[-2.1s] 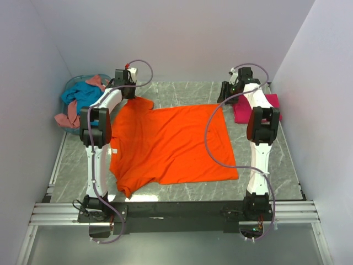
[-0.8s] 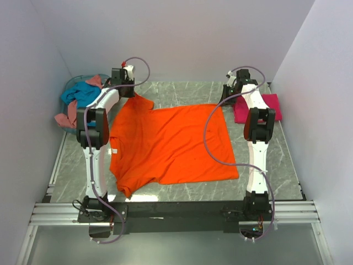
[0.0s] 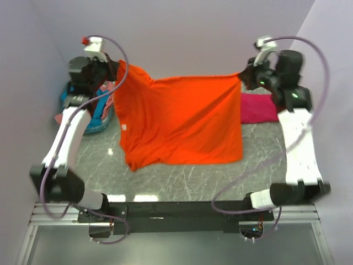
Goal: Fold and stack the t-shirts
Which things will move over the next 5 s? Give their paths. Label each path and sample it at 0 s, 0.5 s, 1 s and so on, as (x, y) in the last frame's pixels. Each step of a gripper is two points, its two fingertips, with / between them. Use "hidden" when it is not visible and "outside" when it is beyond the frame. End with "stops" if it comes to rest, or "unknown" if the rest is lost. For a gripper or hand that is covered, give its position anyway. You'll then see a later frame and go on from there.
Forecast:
orange t-shirt: (178, 118) (135, 86) (165, 150) (174, 166) (174, 158) (174, 146) stops
robot's left gripper: (119, 63)/(119, 63) (25, 42)/(25, 42) (59, 50)/(59, 50) (131, 103)/(131, 103) (135, 89)/(135, 89) (134, 83)/(134, 83) (131, 83)/(131, 83) (132, 85)/(132, 85) (130, 88)/(130, 88) (128, 89)/(128, 89) (128, 91)/(128, 91)
robot's right gripper: (239, 75)/(239, 75) (320, 69)/(320, 69) (300, 79)/(300, 79) (233, 118)/(233, 118) (226, 103)/(226, 103) (227, 97)/(227, 97) (230, 96)/(230, 96) (228, 97)/(228, 97) (230, 98)/(230, 98) (230, 99)/(230, 99) (230, 103)/(230, 103)

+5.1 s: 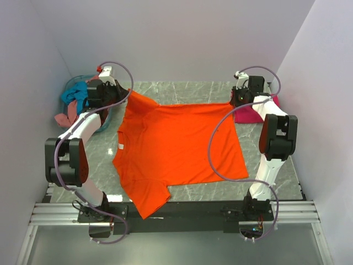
orange t-shirt: (174, 146) (174, 147) (174, 148) (174, 148) (174, 149) (174, 150) (174, 150) (174, 151) (174, 152) (175, 154) (176, 155)
robot's left gripper: (128, 92)/(128, 92) (127, 96)/(127, 96) (127, 97)/(127, 97) (126, 99)/(126, 99) (126, 102)/(126, 102) (126, 104)/(126, 104) (125, 107)/(125, 107) (124, 109)/(124, 109) (124, 110)/(124, 110) (125, 112)/(125, 112) (126, 117)/(126, 117)
robot's right gripper: (231, 103)/(231, 103) (232, 104)/(232, 104) (231, 105)/(231, 105) (231, 105)/(231, 105) (231, 106)/(231, 106) (233, 107)/(233, 107) (233, 108)/(233, 108) (233, 110)/(233, 110) (234, 111)/(234, 111) (234, 113)/(234, 113) (234, 116)/(234, 116)

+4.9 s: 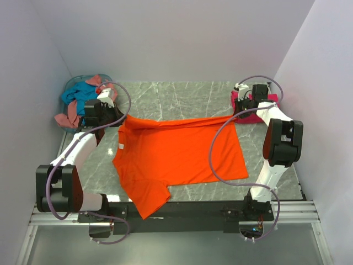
robot's left gripper: (126, 117)/(126, 117) (126, 118)/(126, 118) (126, 121)/(126, 121) (126, 122)/(126, 122) (126, 123)/(126, 123) (126, 126)/(126, 126) (126, 126)/(126, 126) (126, 126)/(126, 126) (126, 127)/(126, 127) (126, 129)/(126, 129) (126, 132)/(126, 132)
robot's right gripper: (234, 116)/(234, 116) (234, 117)/(234, 117) (234, 120)/(234, 120) (234, 123)/(235, 122) (236, 125)/(241, 122) (233, 119)/(237, 117) (231, 121)/(234, 119) (232, 121)/(232, 121) (235, 125)/(235, 125) (236, 128)/(236, 128) (234, 130)/(239, 127)

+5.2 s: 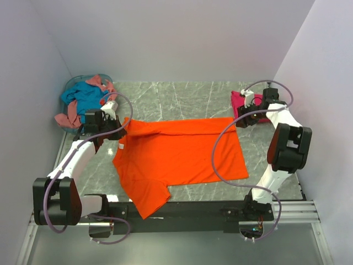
robot's left gripper: (127, 132)/(127, 132) (128, 136)/(128, 136) (131, 138)/(131, 138) (132, 140)/(132, 140) (137, 143)/(148, 143) (142, 136)/(150, 138) (147, 139)/(149, 140) (152, 137)/(152, 137) (159, 152)/(164, 154) (147, 134)/(158, 138) (151, 141)/(158, 143)
robot's right gripper: (236, 126)/(242, 123) (234, 129)/(240, 125) (233, 128)/(239, 125) (233, 128)/(239, 125) (233, 128)/(239, 124) (231, 131)/(237, 128) stops

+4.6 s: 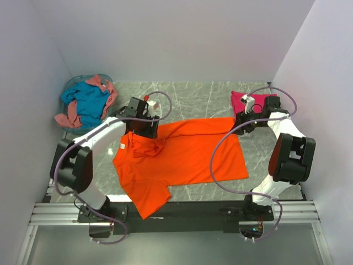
robot's left gripper: (147, 134)/(157, 137) (153, 142)/(157, 144) (154, 151)/(157, 152) (153, 148)/(159, 149) (128, 121)/(137, 119) (127, 124)/(134, 124) (127, 123)/(131, 123) (130, 124)/(130, 124) (126, 123)/(126, 123) (128, 122)/(128, 122) (126, 120)/(126, 120)

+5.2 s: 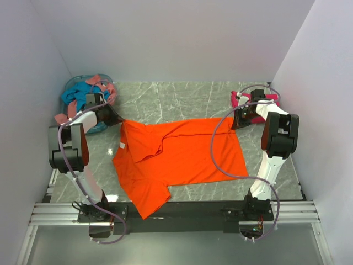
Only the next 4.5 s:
robot's left gripper: (123, 120)/(123, 120) (122, 115)/(122, 115) (119, 115)/(121, 112) (118, 121)/(121, 119) (122, 123)/(127, 121) (123, 124)/(123, 124) (120, 122)/(124, 120) (123, 107)/(131, 105) (128, 119)/(134, 119) (125, 117)/(127, 117)

